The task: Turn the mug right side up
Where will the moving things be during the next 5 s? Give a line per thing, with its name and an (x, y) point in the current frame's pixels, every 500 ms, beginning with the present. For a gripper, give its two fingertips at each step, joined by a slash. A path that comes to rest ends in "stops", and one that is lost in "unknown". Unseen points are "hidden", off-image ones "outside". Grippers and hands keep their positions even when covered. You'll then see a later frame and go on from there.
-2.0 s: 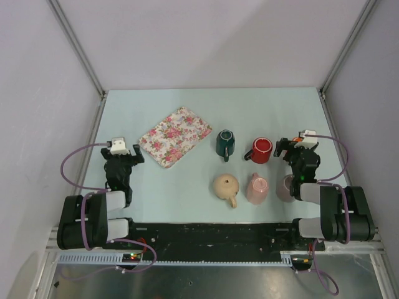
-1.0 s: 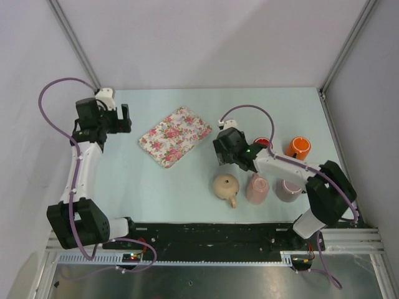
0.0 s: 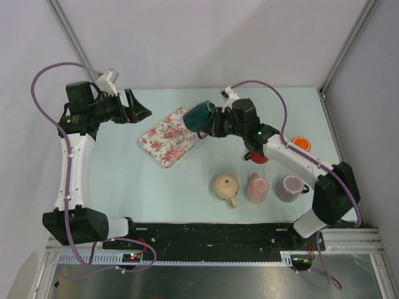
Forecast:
dark green mug: (199, 118) (176, 100) (171, 100) (147, 124) (147, 132) stops
round beige mug: (226, 188) (226, 188) (226, 188) (226, 188) (226, 188) (226, 188) (226, 188) (222, 172) (214, 144) (195, 120) (196, 115)
robot's left gripper: (135, 112)/(151, 112) (162, 101)/(170, 104) (173, 103)/(173, 104) (152, 130)/(153, 131) (153, 139)/(153, 140) (148, 126)/(160, 134) (145, 113)/(160, 123) (144, 127)/(160, 137) (156, 120)/(172, 131) (179, 117)/(186, 128) (175, 108)/(183, 117)
robot's right gripper: (201, 130)/(204, 129) (175, 114)/(176, 114) (168, 115)/(173, 116) (189, 133)/(208, 132) (204, 143)/(224, 140) (210, 168)/(232, 158) (231, 203)/(248, 196) (232, 199)/(235, 198) (215, 168)/(218, 167) (191, 139)/(193, 139) (192, 134)/(194, 133)

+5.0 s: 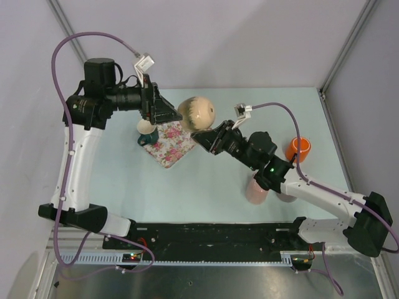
round beige mug: (196, 115) (186, 103) (185, 102) (169, 110) (169, 120) (168, 123) stops
robot's left gripper: (175, 108)/(183, 117) (186, 113)/(188, 117) (193, 104)/(194, 104) (179, 112)/(181, 113) (179, 124)/(181, 124) (178, 128)/(180, 129) (175, 128)/(179, 129) (170, 125)/(181, 127) (164, 103)/(178, 108) stops
robot's right gripper: (192, 134)/(194, 133) (179, 125)/(181, 124) (177, 118)/(186, 121) (197, 130)/(212, 134) (204, 140)/(222, 142) (208, 144)/(227, 145) (224, 144)/(246, 144) (240, 145)/(262, 147) (251, 149)/(268, 150) (262, 158)/(276, 160) (267, 154)/(268, 155)

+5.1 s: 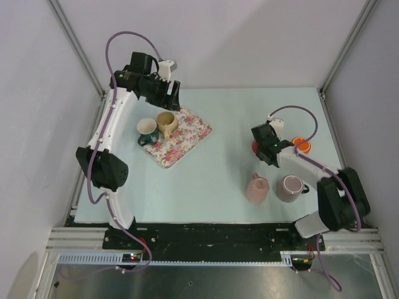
red mug: (261, 146) (234, 102) (214, 98) (206, 96) (192, 106) (187, 114) stops
robot's left gripper: (165, 104)/(180, 109) (184, 99)/(197, 107) (206, 102)/(208, 109) (209, 98)/(210, 98) (199, 117)/(200, 117) (193, 116)/(193, 116) (191, 119)/(192, 120) (182, 114)/(194, 116) (182, 104)/(196, 109) (173, 93)/(188, 101) (177, 110)/(179, 111)
robot's right gripper: (265, 152)/(266, 152) (232, 113)/(233, 113) (213, 115)/(214, 115) (212, 117)/(227, 122) (230, 140)/(251, 145) (232, 145)/(253, 149) (229, 146)/(251, 150) (227, 148)/(249, 151) stops

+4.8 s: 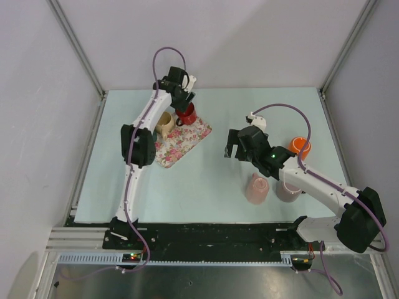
red mug: (186, 114) (185, 112) (181, 111) (181, 112) stops
orange mug: (298, 150) (298, 150) (298, 150) (298, 150) (298, 150) (298, 150) hidden hidden hidden (287, 137) (234, 101)
robot's left gripper: (172, 104)/(183, 111) (177, 109)/(177, 109) (173, 109)/(173, 109) (171, 113)/(171, 113) (171, 114)/(171, 114) (168, 113)/(171, 113) (163, 113)/(173, 110) (159, 101)/(175, 98) (150, 102)/(169, 104) (152, 103)/(171, 107) (183, 101)/(195, 111)
robot's right gripper: (227, 149)/(248, 151) (227, 150)/(249, 152) (227, 150)/(249, 153) (226, 149)/(248, 151) (225, 148)/(247, 150) (225, 149)/(247, 150) (240, 148)/(263, 151) (285, 152)/(305, 159) (289, 156)/(302, 162) (286, 151)/(288, 152) (228, 115)/(229, 115)

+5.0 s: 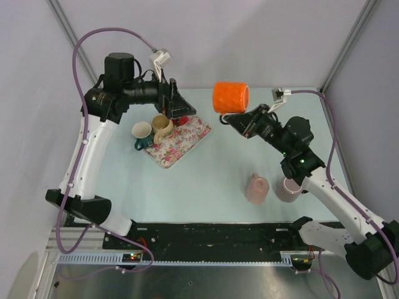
orange mug: (230, 98) (202, 99) (182, 108) (167, 135) (161, 150) stops
tall pink mug: (257, 189) (257, 189) (257, 189) (257, 189) (257, 189) (257, 190) (257, 192) (257, 193) (246, 178) (227, 150) (218, 134)
robot's left gripper: (185, 101)/(196, 111) (201, 102)/(205, 110) (189, 113)/(190, 113) (169, 153)/(170, 154) (169, 157)/(170, 157) (163, 153)/(175, 159) (164, 145)/(177, 152) (166, 147)/(179, 154) (169, 144)/(181, 152) (194, 122)/(203, 132) (205, 127)/(209, 135)
robot's right gripper: (226, 116)/(227, 115) (199, 118)/(200, 118) (205, 122)/(221, 125) (228, 141)/(249, 144) (235, 153)/(258, 155) (251, 173)/(275, 175) (256, 174)/(273, 178) (254, 183)/(258, 184) (245, 171)/(248, 171) (223, 138)/(225, 137) (219, 120)/(221, 119)

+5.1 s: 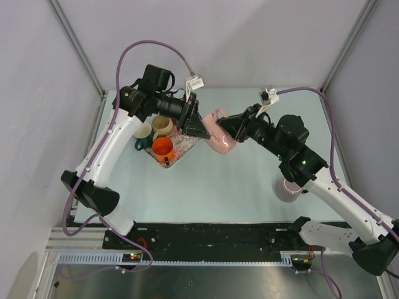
tall pink mug: (218, 133) (208, 130) hidden hidden hidden hidden hidden hidden hidden (180, 133) (180, 133)
mauve mug with black handle: (290, 188) (290, 188) (290, 188) (290, 188) (290, 188) (290, 188) (290, 188) (281, 185) (262, 176) (230, 153) (223, 143)
robot's left gripper: (209, 132)/(211, 137) (206, 135)/(206, 135) (181, 144)/(181, 144) (179, 143)/(179, 143) (179, 140)/(178, 145) (178, 129)/(177, 143) (180, 123)/(183, 140) (180, 124)/(183, 142) (191, 126)/(197, 143) (213, 133)/(214, 145) (217, 142)/(217, 142)
robot's right gripper: (218, 119)/(220, 118) (214, 125)/(232, 119) (236, 138)/(258, 136) (243, 144)/(265, 143) (271, 146)/(294, 155) (309, 163)/(321, 181) (305, 179)/(308, 195) (293, 179)/(294, 180) (261, 157)/(261, 157) (232, 136)/(233, 136) (226, 130)/(226, 129)

